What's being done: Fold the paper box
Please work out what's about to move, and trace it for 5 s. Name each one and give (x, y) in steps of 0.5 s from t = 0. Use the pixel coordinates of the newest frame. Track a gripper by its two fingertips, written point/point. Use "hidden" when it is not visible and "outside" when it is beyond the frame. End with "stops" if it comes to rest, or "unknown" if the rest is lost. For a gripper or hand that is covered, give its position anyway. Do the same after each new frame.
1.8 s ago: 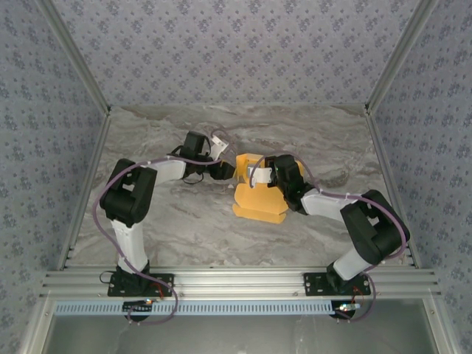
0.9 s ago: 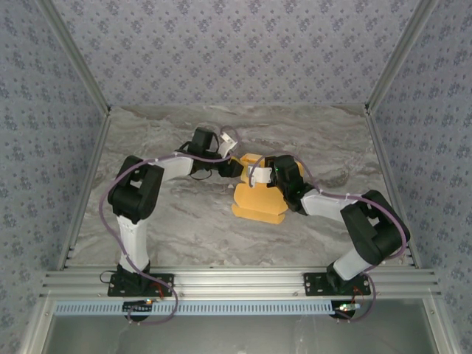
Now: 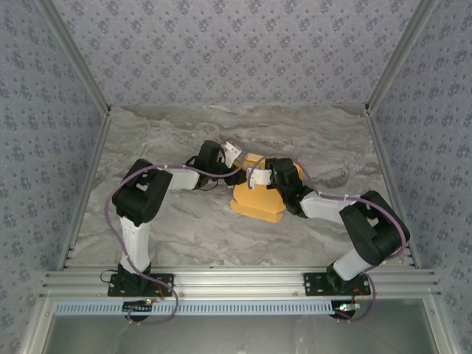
robot's left gripper: (242, 169)/(249, 174) (242, 165)/(250, 170) (244, 163)/(250, 166) (246, 162)/(251, 164) (247, 161)/(250, 161) (247, 160)/(251, 161) (240, 164)/(249, 165) (242, 163)/(248, 163) (243, 162)/(250, 162) (237, 166)/(247, 168) (240, 162)/(249, 165)

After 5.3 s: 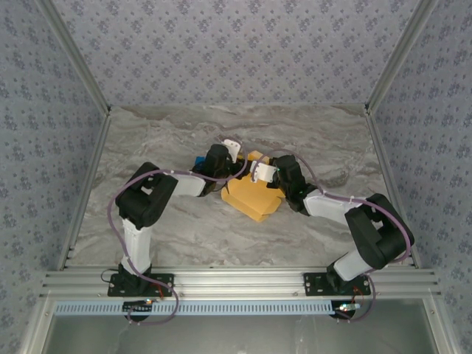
yellow paper box: (261, 184) (261, 184) (261, 184) (261, 183) (260, 183) (260, 183) (259, 184) (259, 184) (257, 183) (252, 180) (246, 178)
robot's left gripper: (242, 158)/(251, 161) (245, 158)/(253, 160) (247, 158)/(254, 160) (248, 157)/(253, 158) (249, 158)/(251, 158) (242, 158)/(250, 160) (239, 161)/(249, 165) (242, 160)/(250, 163) (247, 161)/(249, 162) (240, 160)/(240, 161) (230, 158)/(231, 158)
robot's right gripper: (269, 163)/(269, 162) (269, 163)/(269, 162) (269, 162)/(269, 162) (268, 162)/(268, 162) (267, 162)/(267, 162) (266, 162)/(266, 162) (267, 163)/(267, 162) (267, 163)/(267, 163) (267, 163)/(267, 163) (263, 168)/(269, 157) (265, 156)/(281, 145)

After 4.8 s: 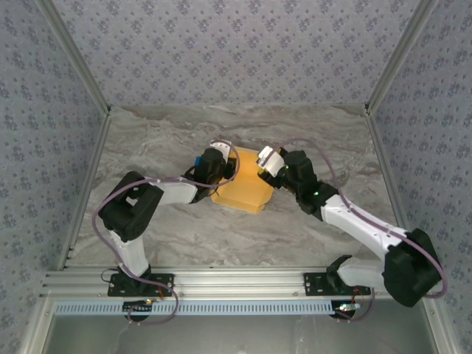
robot's left gripper: (233, 159)/(234, 159) (228, 158)/(229, 158) (228, 158)/(228, 159) (228, 159)/(229, 159) (228, 158)/(229, 159) (226, 158)/(227, 159) (226, 159)/(227, 159) (223, 159)/(224, 160) stops
robot's right gripper: (262, 167)/(274, 153) (260, 156)/(277, 149) (262, 158)/(278, 156) (258, 159)/(274, 159) (255, 155)/(271, 158) (256, 152)/(266, 157) (255, 150)/(267, 156) (257, 165)/(274, 169) (257, 178)/(273, 181) (258, 173)/(274, 177) (251, 169)/(265, 171)

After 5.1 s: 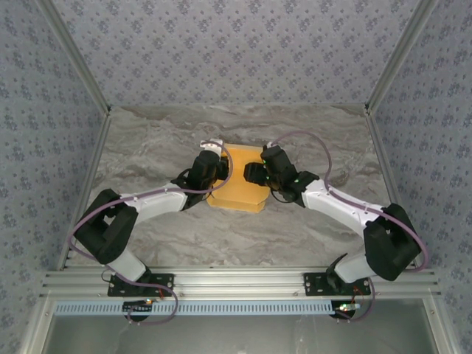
robot's right gripper: (248, 170)/(262, 172) (245, 174)/(258, 175) (251, 175)/(265, 174) (275, 166)/(291, 163) (292, 161)/(304, 161) (277, 165)/(288, 164) (268, 168)/(278, 166) (265, 166)/(274, 164) (262, 163)/(270, 161) stops

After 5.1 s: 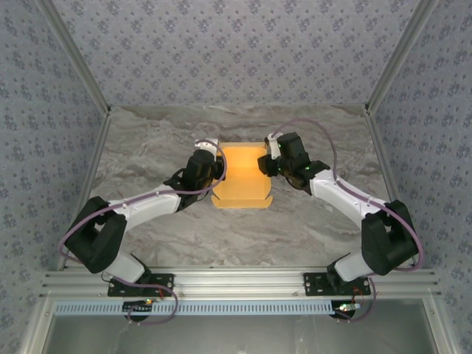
yellow paper box: (243, 174) (244, 174) (246, 174) (244, 175) (240, 176) (236, 177) (230, 190) (233, 193) (237, 194) (240, 194) (242, 193)
robot's left gripper: (220, 157)/(221, 157) (222, 158)/(223, 158) (223, 158)/(223, 158) (222, 158)/(223, 158) (220, 158)/(221, 158) (218, 161)/(219, 161) (214, 183)/(215, 184) (222, 188)/(223, 188) (228, 182)/(228, 182) (234, 181)/(234, 181) (239, 180)/(239, 181)
robot's right gripper: (262, 161)/(268, 159) (268, 159)/(270, 158) (269, 158)/(270, 158) (266, 159)/(272, 159) (255, 162)/(271, 161) (261, 153)/(279, 150) (271, 162)/(289, 160) (284, 169)/(302, 168) (288, 177)/(305, 177) (290, 179)/(307, 180) (296, 179)/(313, 181)

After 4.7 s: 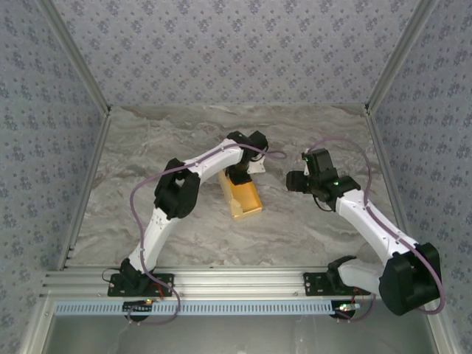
robot's left gripper: (235, 180)/(236, 181) (242, 181)/(242, 182) (246, 180)/(246, 182) (248, 180)/(248, 187) (250, 176)/(251, 187) (262, 159)/(267, 171) (221, 139)/(233, 145) (182, 160)/(195, 159) (205, 183)/(213, 183) (218, 185)/(223, 185) (222, 183)/(227, 183)
robot's right gripper: (291, 179)/(308, 180) (298, 180)/(315, 182) (300, 180)/(317, 182) (300, 183)/(317, 185) (299, 185)/(316, 187) (284, 207)/(296, 207) (267, 217)/(275, 216) (251, 217)/(257, 215) (251, 210)/(257, 209) stops

